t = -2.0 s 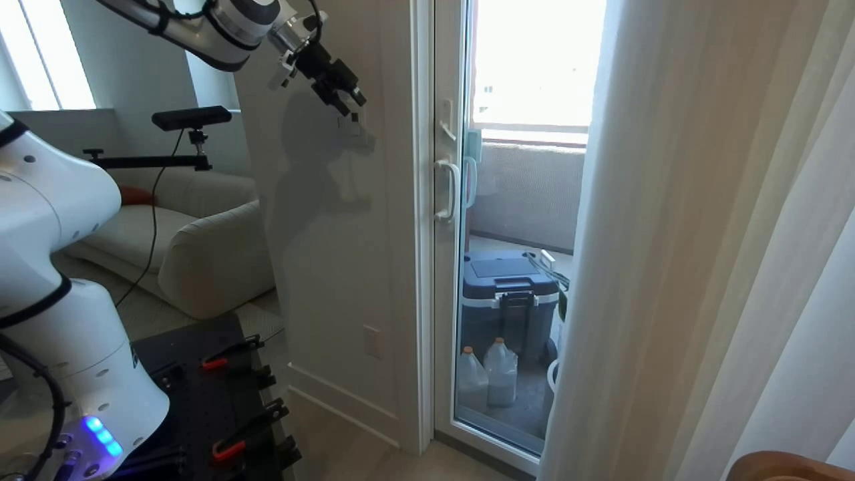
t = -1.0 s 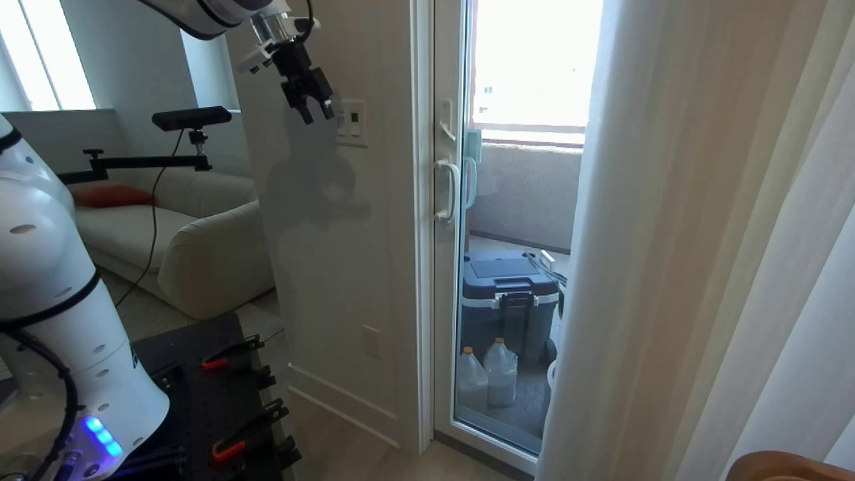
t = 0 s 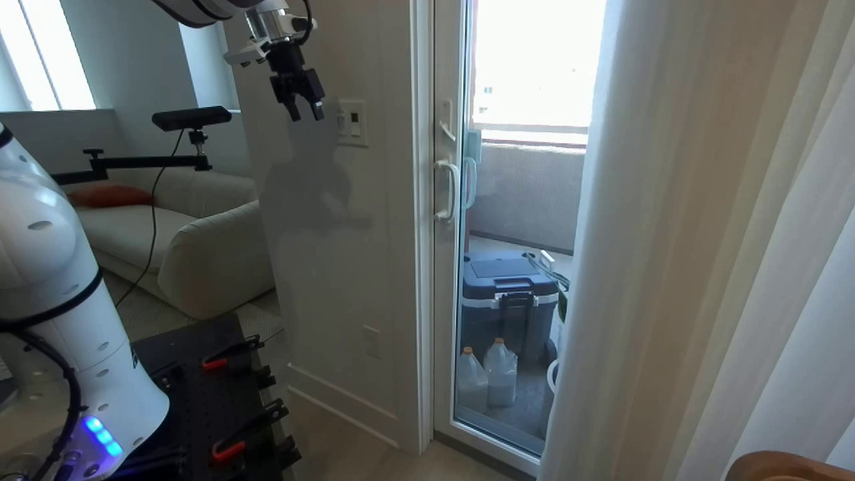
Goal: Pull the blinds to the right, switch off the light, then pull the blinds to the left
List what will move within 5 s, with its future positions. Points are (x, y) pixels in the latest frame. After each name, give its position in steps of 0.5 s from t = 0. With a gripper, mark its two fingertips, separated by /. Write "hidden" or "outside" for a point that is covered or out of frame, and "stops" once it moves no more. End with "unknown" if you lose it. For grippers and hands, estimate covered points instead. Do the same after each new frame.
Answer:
gripper: (320, 119)/(298, 120) (320, 120)/(298, 121) (316, 123)/(297, 124) (317, 124)/(311, 124) (323, 128)/(323, 128) (330, 131)/(329, 131) (331, 131)/(331, 131) stops

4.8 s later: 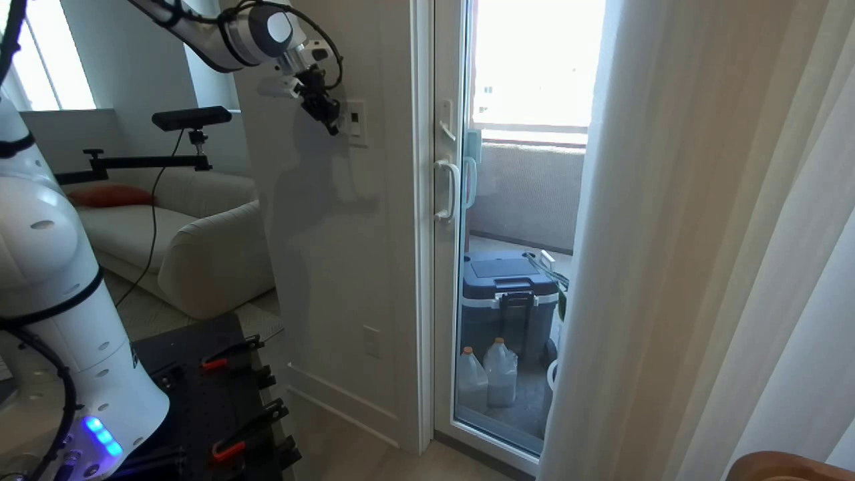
gripper: (336, 133)/(335, 133) (336, 133)/(336, 133) (337, 133)/(336, 133) (338, 131)/(337, 131) (339, 133)/(339, 133) (340, 138)/(340, 138) (341, 136)/(340, 136) (340, 136)/(340, 136) (338, 136)/(338, 136) (338, 140)/(338, 139) (329, 125)/(318, 129)

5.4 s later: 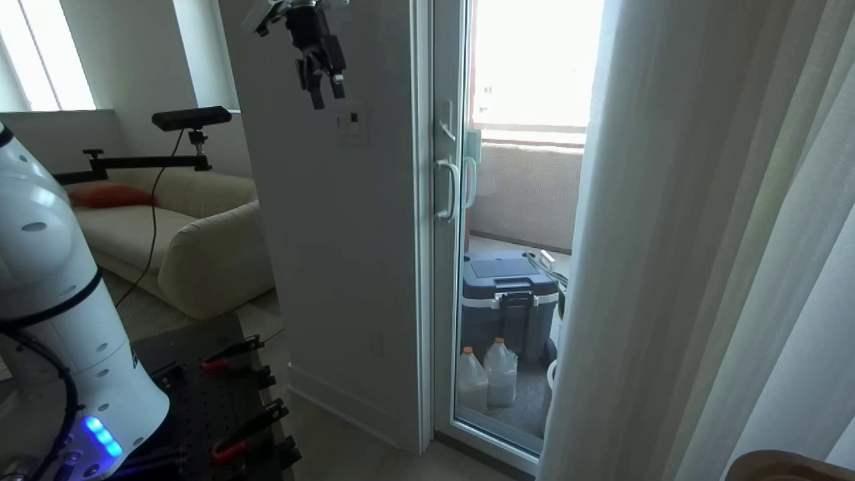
gripper: (340, 98)/(321, 108) (356, 68)/(335, 83) (369, 53)/(348, 71) (368, 53)/(347, 71) (391, 38)/(377, 52) (436, 4)/(427, 21) outside outside outside outside outside

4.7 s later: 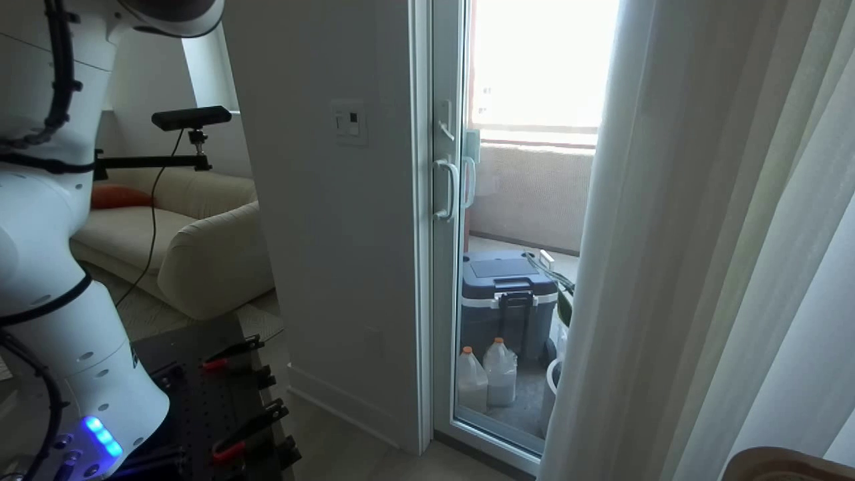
white sheer curtain blinds: (715, 234) (720, 235) (720, 235) (721, 234) (721, 235) (720, 235) (712, 235) (691, 237) (666, 236) (637, 234) (603, 232)

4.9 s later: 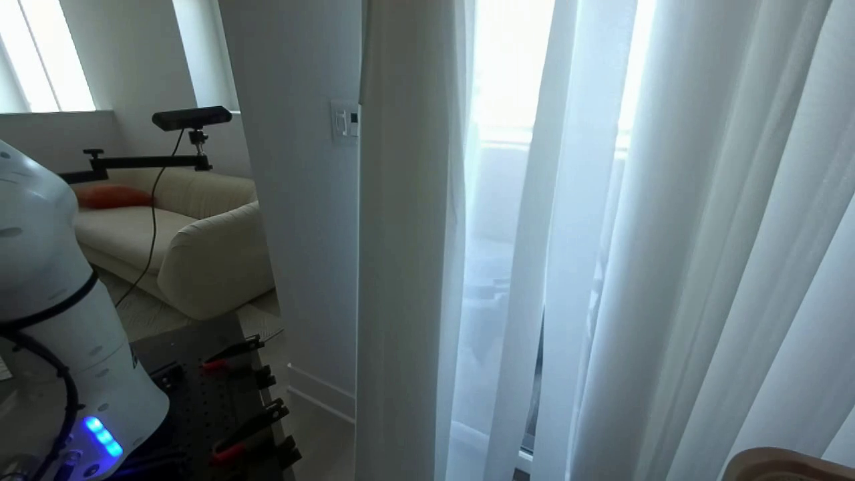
white sheer curtain blinds: (605, 232) (591, 232) (583, 230) (584, 230) (584, 230) (588, 230) (597, 231) (604, 231) (609, 232) (614, 232) (605, 226)

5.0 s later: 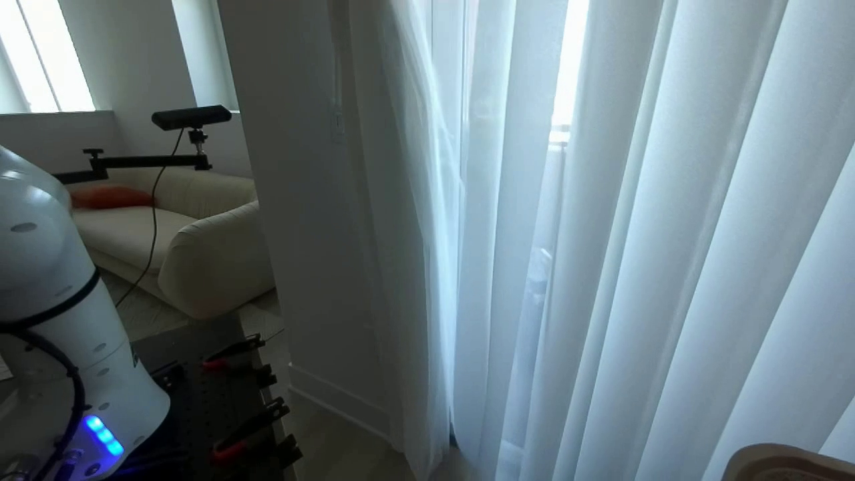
white sheer curtain blinds: (605, 226) (565, 230) (557, 230) (551, 229) (545, 229) (546, 229) (552, 230) (571, 228) (591, 227) (604, 226) (592, 229)
gripper: outside outside outside outside outside outside (263, 10)/(259, 17) (284, 63)/(265, 85) (287, 38)/(260, 70) outside/(242, 32) outside

